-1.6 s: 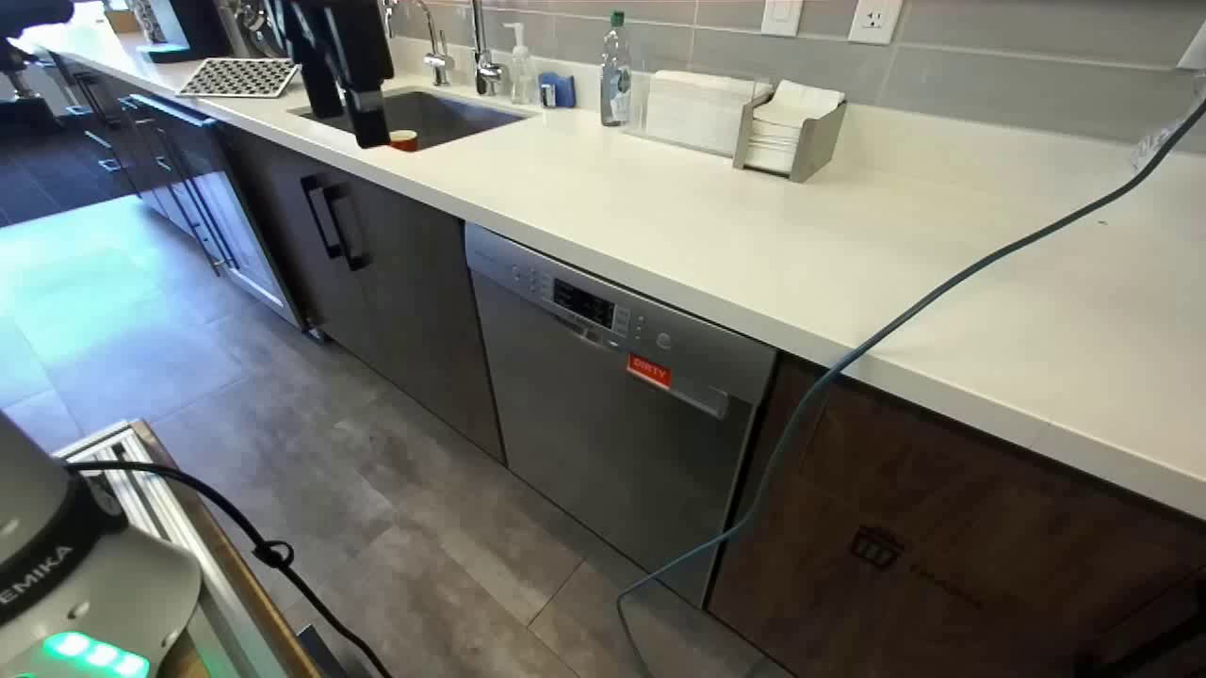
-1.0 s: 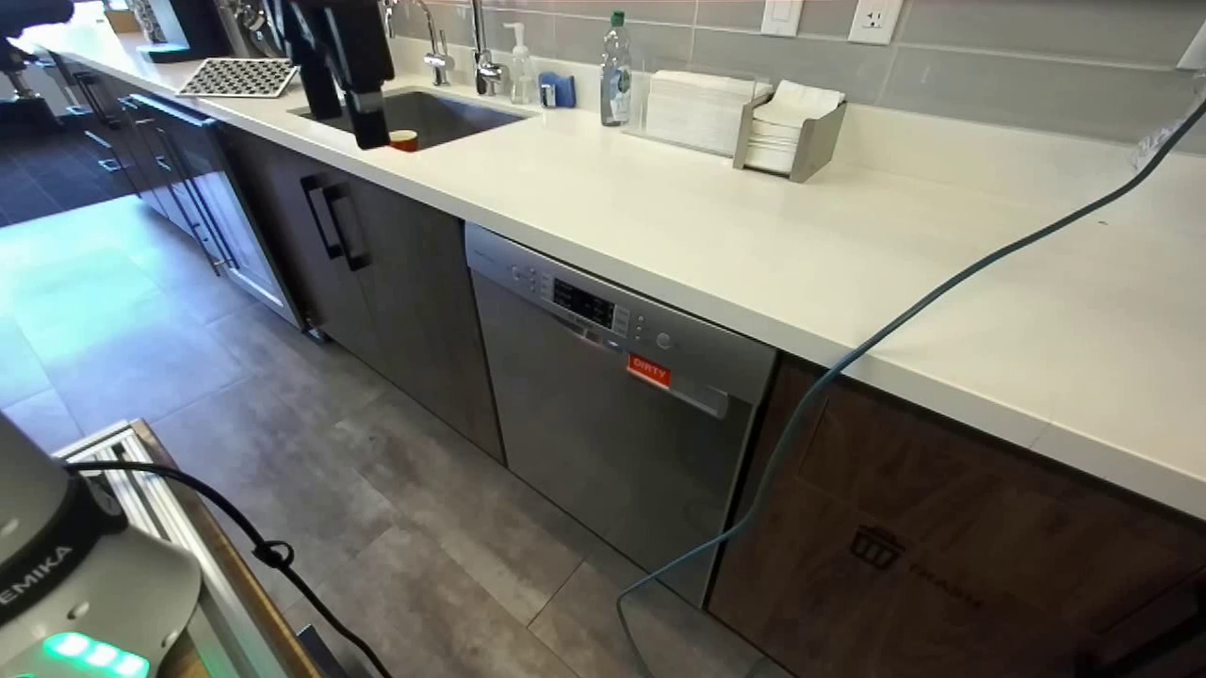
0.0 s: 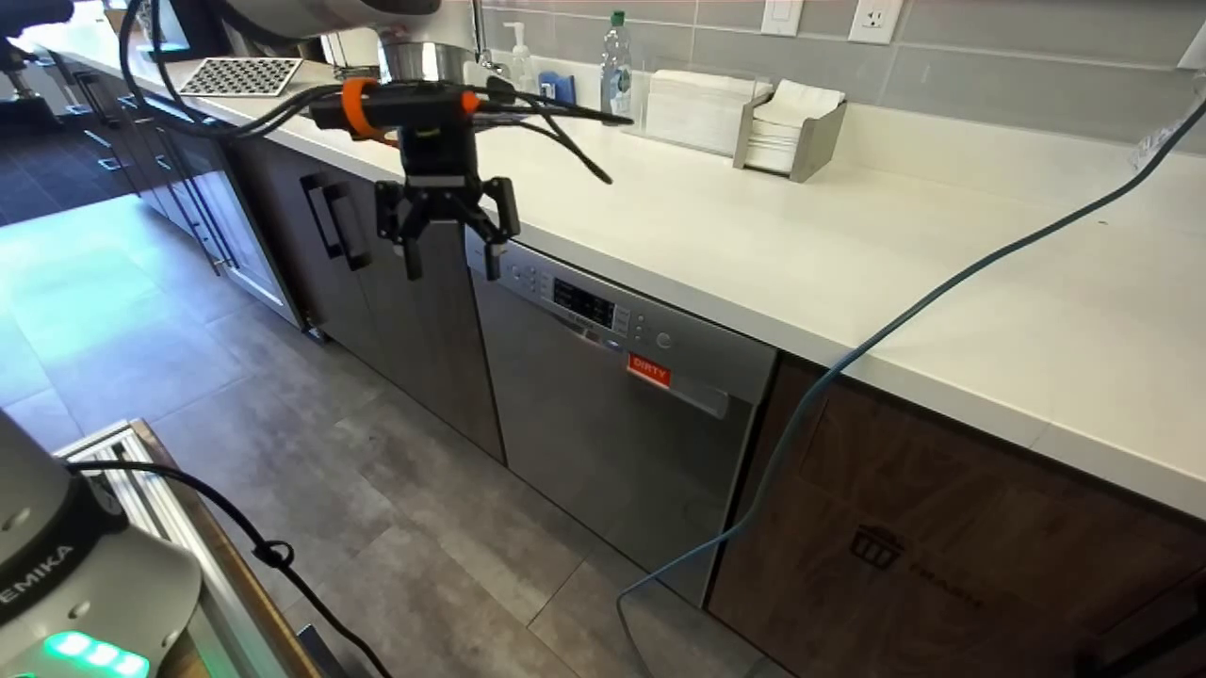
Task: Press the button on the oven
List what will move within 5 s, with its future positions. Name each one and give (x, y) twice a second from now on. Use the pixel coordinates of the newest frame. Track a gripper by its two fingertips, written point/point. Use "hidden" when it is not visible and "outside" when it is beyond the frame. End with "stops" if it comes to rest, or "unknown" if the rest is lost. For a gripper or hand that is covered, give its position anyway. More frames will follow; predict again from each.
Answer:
gripper: (493, 278)/(422, 278) (537, 277)/(466, 287) (560, 301)/(487, 308) (555, 313)/(485, 324) (560, 319)/(496, 340) (560, 321)/(497, 343) (568, 320)/(510, 347) (570, 317)/(537, 337) (574, 327)/(570, 331) (586, 326)/(585, 327) (593, 326)/(592, 327)

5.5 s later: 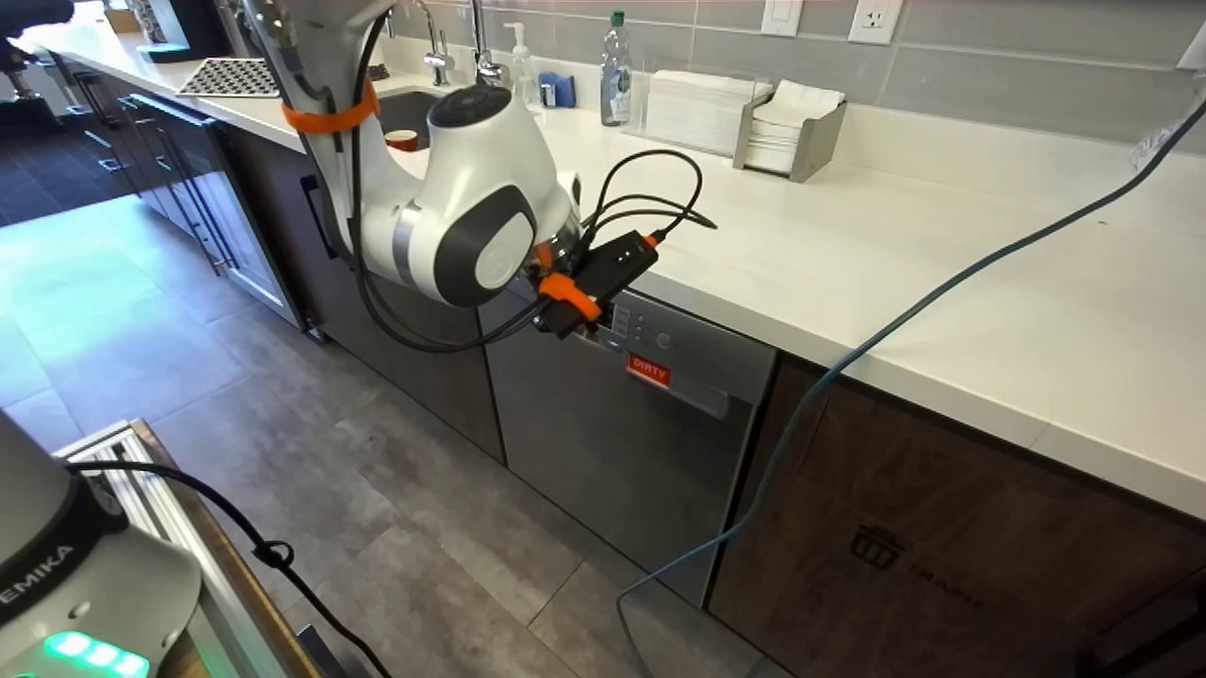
gripper: (592, 327)/(592, 327) (594, 334)/(593, 334) (592, 326)/(591, 326) (597, 326)/(597, 326) (599, 325)/(598, 325) (602, 325)/(602, 326) (609, 322)/(609, 322) (615, 324)/(615, 324) stops

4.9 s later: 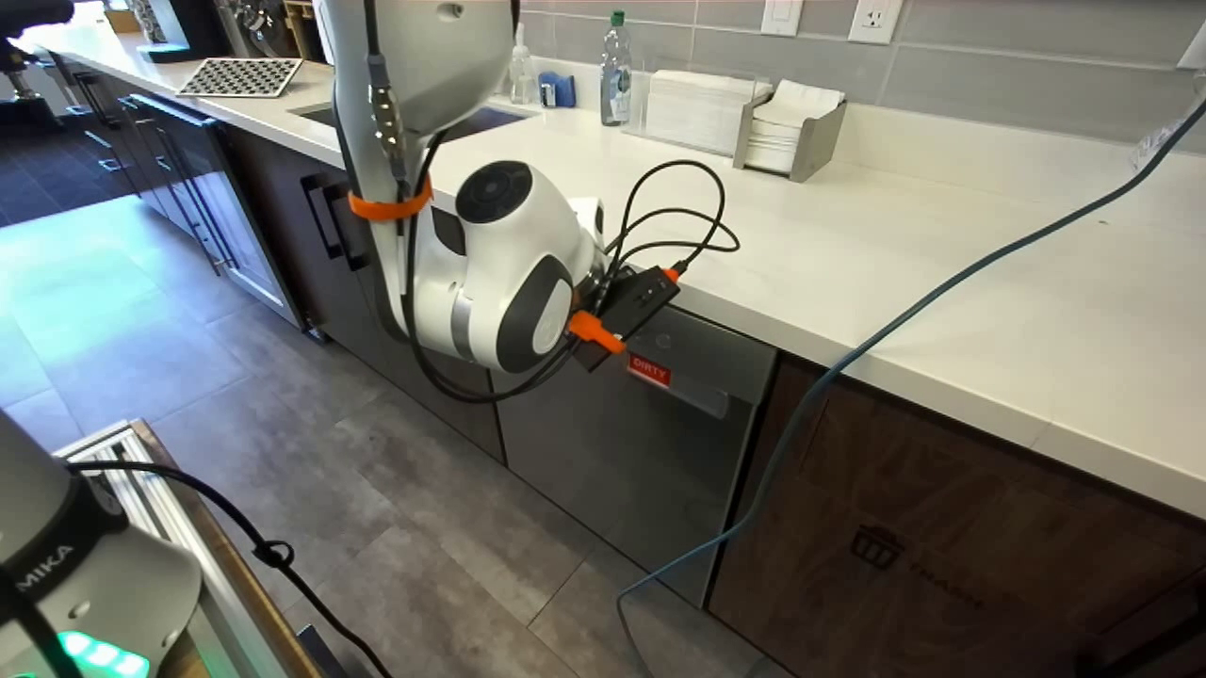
gripper: (618, 324)/(618, 324) (618, 324)/(618, 324) (618, 324)/(618, 324) (618, 324)/(617, 324) (618, 324)/(618, 324) (618, 324)/(618, 325) (625, 324)/(624, 324) (635, 323)/(620, 336) (630, 323)/(587, 356) (618, 305)/(564, 336) (606, 289)/(546, 311)

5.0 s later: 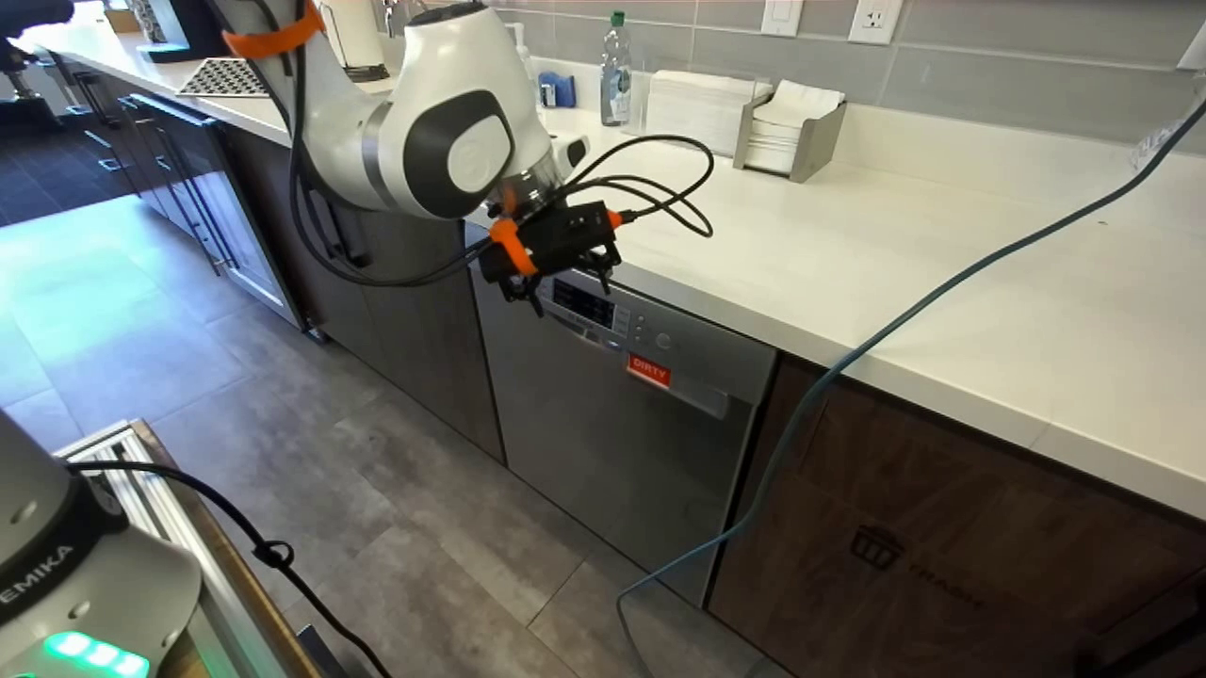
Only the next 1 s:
gripper: (606, 289)/(546, 311) (594, 268)/(530, 282) (572, 247)/(509, 262)

